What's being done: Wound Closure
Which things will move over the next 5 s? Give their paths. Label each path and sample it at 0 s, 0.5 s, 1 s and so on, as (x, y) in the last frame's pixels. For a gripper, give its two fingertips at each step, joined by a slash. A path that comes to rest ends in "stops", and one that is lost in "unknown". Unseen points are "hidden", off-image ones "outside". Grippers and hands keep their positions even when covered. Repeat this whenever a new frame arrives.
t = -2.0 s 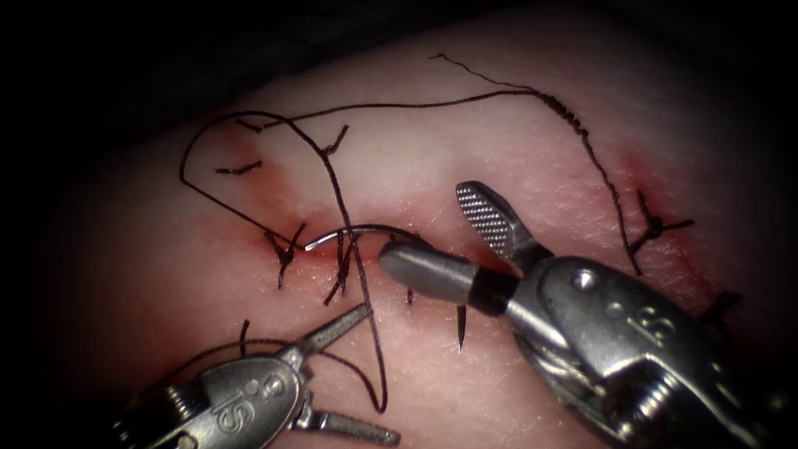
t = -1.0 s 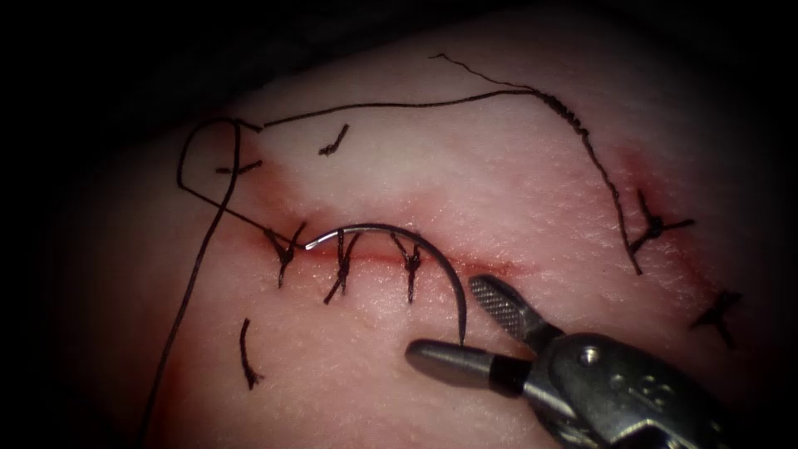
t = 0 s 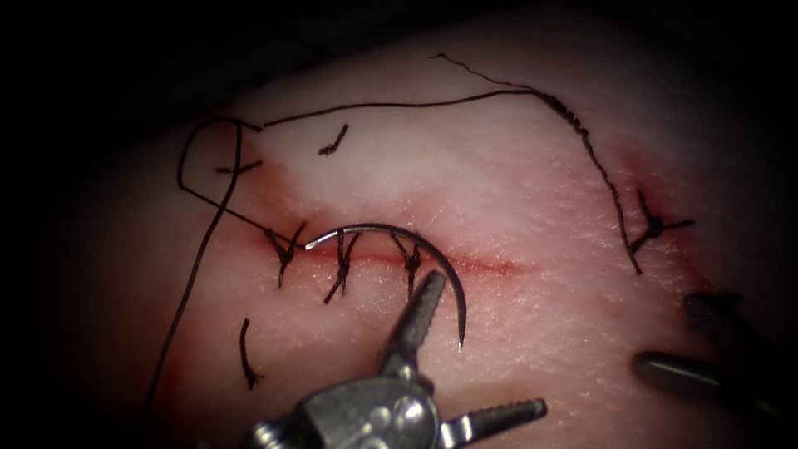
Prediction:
curved suture needle: (410, 247) (410, 247) (436, 249) (521, 242) (531, 253) (534, 256) (535, 256) (566, 244) (544, 225) (506, 206) (469, 186)
long black suture thread: (218, 215) (222, 215) (248, 210) (517, 186) (585, 218) (574, 210) (572, 209) (594, 222) (549, 239) (486, 257) (424, 275)
left gripper: (438, 274)/(545, 407) (415, 257)/(509, 345) (470, 286)/(520, 338) (477, 309)/(487, 323) (480, 316)/(486, 330) (475, 323)/(487, 343) (474, 324)/(487, 345) (386, 266)/(483, 395) (392, 267)/(481, 390) (427, 286)/(481, 368) (462, 304)/(481, 346)
right gripper: (686, 299)/(633, 363) (676, 302)/(618, 367) (666, 304)/(610, 368) (642, 282)/(579, 345) (584, 224)/(510, 281) (545, 189)/(479, 234) (530, 190)/(490, 215) (549, 163)/(524, 188) (518, 146)/(500, 175) (471, 133)/(461, 166) (425, 121)/(422, 158)

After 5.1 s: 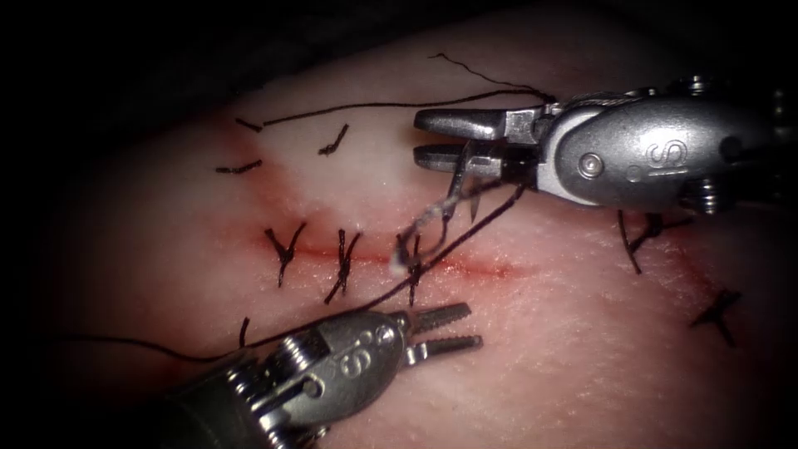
curved suture needle: (461, 182) (467, 193) (473, 204) (477, 244) (487, 284) (478, 293) (463, 289) (456, 286) (471, 278) (495, 272) (493, 257)
long black suture thread: (411, 278) (414, 287) (417, 296) (426, 325) (440, 364) (434, 367) (430, 358) (442, 350) (459, 337) (498, 328) (555, 295)
frayed black thread piece: (511, 106) (511, 106) (511, 106) (510, 111) (508, 118) (502, 125) (494, 129) (489, 131) (494, 134) (503, 134) (499, 128)
short black thread clipping: (247, 355) (247, 355) (247, 355) (246, 355) (244, 353) (238, 350) (231, 347) (227, 347) hidden hidden (234, 363)
left gripper: (469, 308)/(481, 342) (463, 317)/(478, 353) (458, 325)/(475, 363) (420, 356)/(436, 394) (365, 404)/(382, 440) (352, 402)/(370, 443) (341, 360)/(356, 404) (352, 311)/(361, 336) (406, 282)/(410, 296) (454, 308)/(457, 320) (466, 357)/(468, 371)
right gripper: (415, 118)/(414, 156) (421, 132)/(421, 168) (428, 146)/(428, 180) (433, 188)/(432, 218) (443, 237)/(441, 263) (435, 252)/(431, 278) (422, 251)/(417, 277) (415, 254)/(410, 280) (427, 245)/(421, 272) (448, 236)/(442, 265) (445, 215)/(439, 245)

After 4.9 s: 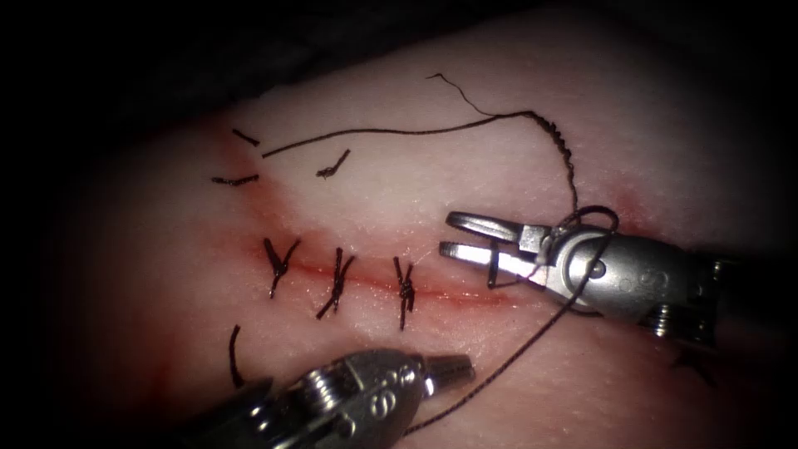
curved suture needle: (495, 257) (485, 255) (472, 256) (475, 248) (486, 242) (484, 240) (483, 235) (483, 232) (474, 243) (460, 255) (444, 274)
long black suture thread: (561, 309) (530, 235) (526, 191) (542, 167) (539, 174) (515, 188) (506, 191) (504, 195) (501, 199) (495, 204) (490, 209)
frayed black thread piece: (500, 127) (497, 132) (493, 132) (496, 122) (502, 113) (501, 111) (500, 113) (498, 119) (489, 128) (478, 134) (464, 145)
short black thread clipping: (234, 362) (231, 370) (230, 372) (237, 365) (247, 361) (247, 364) (245, 367) (243, 367) (237, 370) (230, 374) (217, 386)
left gripper: (470, 360)/(473, 375) (450, 342)/(451, 353) (456, 375)/(457, 385) (465, 374)/(466, 385) (471, 354)/(473, 365) (476, 362)/(477, 374) (478, 369)/(479, 383) (477, 370)/(478, 385) (468, 375)/(470, 388) (461, 382)/(462, 395) (450, 403)/(451, 416)
right gripper: (446, 217)/(440, 248) (441, 205)/(434, 233) (435, 195)/(425, 220) (444, 184)/(431, 207) (460, 171)/(443, 195) (462, 160)/(442, 179) (458, 160)/(443, 170) (452, 170)/(445, 176) (441, 191)/(434, 196) (426, 204)/(420, 210) (408, 226)/(402, 233)

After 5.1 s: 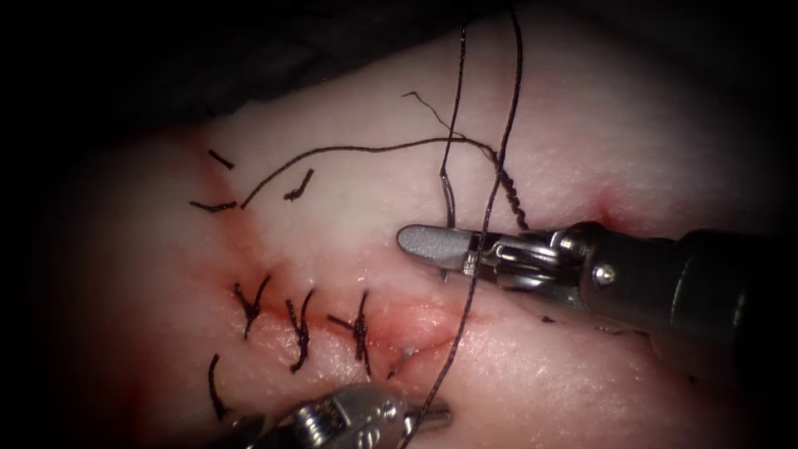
curved suture needle: (440, 279) (394, 292) (438, 270) (462, 251) (461, 249) (453, 246) (443, 247) (428, 266) (418, 277) (418, 281) (447, 262)
long black suture thread: (489, 210) (453, 156) (494, 170) (508, 188) (508, 189) (511, 181) (518, 176) (531, 183) (515, 184) (484, 159) (514, 189)
frayed black thread piece: (460, 148) (424, 141) (453, 133) (468, 129) (466, 128) (459, 128) (451, 128) (436, 134) (421, 145) (420, 177) (436, 171)
short black thread clipping: (213, 389) (207, 390) (226, 382) (233, 377) (231, 377) (222, 380) (214, 383) hidden hidden (222, 384) hidden
left gripper: (448, 409)/(449, 422) (435, 435)/(438, 447) (466, 447)/(468, 447) (460, 447)/(461, 447) (441, 443)/(442, 444) (376, 412)/(378, 421) (330, 385)/(332, 401) (350, 379)/(353, 395) (345, 381)/(348, 398) (345, 379)/(350, 396) (338, 352)/(342, 368)
right gripper: (404, 232)/(398, 238) (370, 215)/(354, 238) (416, 191)/(387, 237) (463, 159)/(418, 221) (446, 145)/(398, 201) (430, 160)/(404, 189) (415, 177)/(407, 185) (401, 202)/(394, 209) (384, 212)/(373, 224) (379, 193)/(348, 233) (501, 170)/(461, 225)

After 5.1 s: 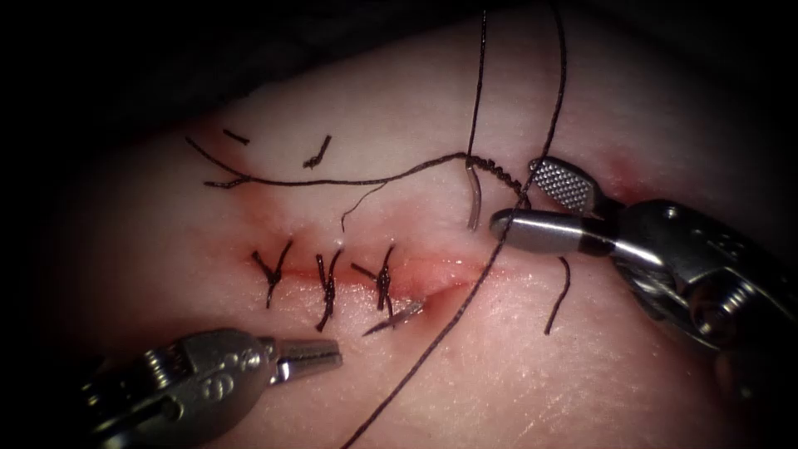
curved suture needle: (454, 257) (458, 254) (455, 255) (446, 255) (423, 255) (406, 276) (397, 305) (413, 304) (441, 288) (460, 274) (456, 279)
long black suture thread: (524, 197) (521, 197) (515, 191) (500, 187) (466, 178) (461, 185) (486, 198) (512, 200) (536, 202) (552, 211) (550, 207)
frayed black thread piece: (440, 168) (441, 167) (441, 166) (432, 165) (415, 166) (405, 181) (395, 194) (408, 196) (436, 197) (479, 157) (476, 162)
short black thread clipping: hidden hidden hidden hidden hidden hidden (217, 385) (219, 387) (222, 389) (239, 372) (261, 370)
left gripper: (337, 345)/(340, 362) (339, 329)/(343, 347) (338, 335)/(341, 352) (337, 339)/(340, 355) (335, 339)/(339, 356) (339, 337)/(342, 355) (342, 350)/(342, 368) (352, 355)/(341, 388) (370, 347)/(345, 405) (423, 321)/(400, 363) (444, 288)/(418, 367)
right gripper: (532, 165)/(490, 223) (480, 157)/(434, 218) (472, 153)/(440, 189) (457, 147)/(438, 166) (420, 145)/(406, 161) (401, 178)/(388, 192) (390, 207)/(377, 226) (413, 206)/(401, 239) (459, 197)/(448, 247) (542, 187)/(532, 229) (536, 201)/(524, 246)

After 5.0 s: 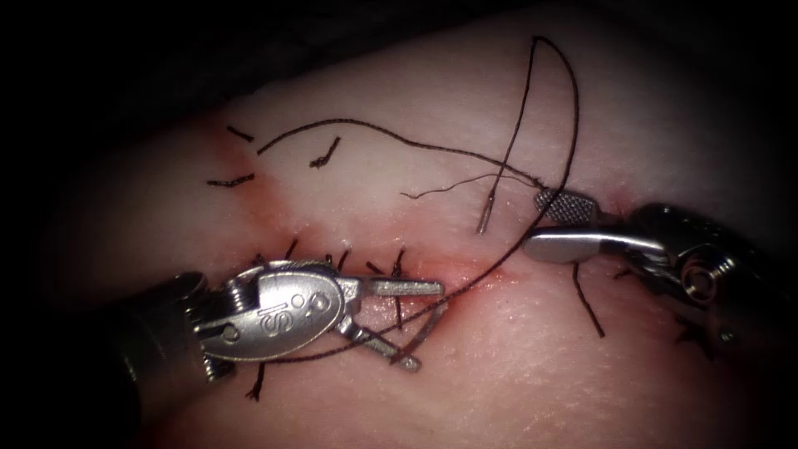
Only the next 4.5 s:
curved suture needle: (456, 279) (454, 283) (419, 322) (383, 361) (337, 342) (337, 188) (319, 142) (318, 169) (349, 171) (384, 166)
long black suture thread: (550, 207) (547, 210) (508, 265) (468, 320) (408, 334) (378, 243) (374, 198) (395, 223) (460, 227) (530, 226)
frayed black thread piece: (476, 162) (478, 163) (482, 165) (486, 166) (489, 165) (490, 160) stops
short black thread clipping: (261, 370) (269, 385) (275, 389) stops
left gripper: (444, 288)/(418, 367) (449, 322)/(431, 374) (428, 365)/(414, 401) (408, 407)/(398, 428) (378, 398)/(373, 421) (385, 263)/(382, 305) (366, 221)/(363, 264) (366, 252)/(363, 294) (391, 249)/(390, 288) (420, 238)/(420, 276)
right gripper: (536, 201)/(524, 246) (536, 202)/(522, 238) (533, 223)/(521, 255) (531, 243)/(520, 271) (541, 268)/(534, 294) (596, 253)/(586, 329) (538, 222)/(511, 327) (461, 155)/(423, 273) (598, 235)/(572, 306) (767, 339)/(758, 353)

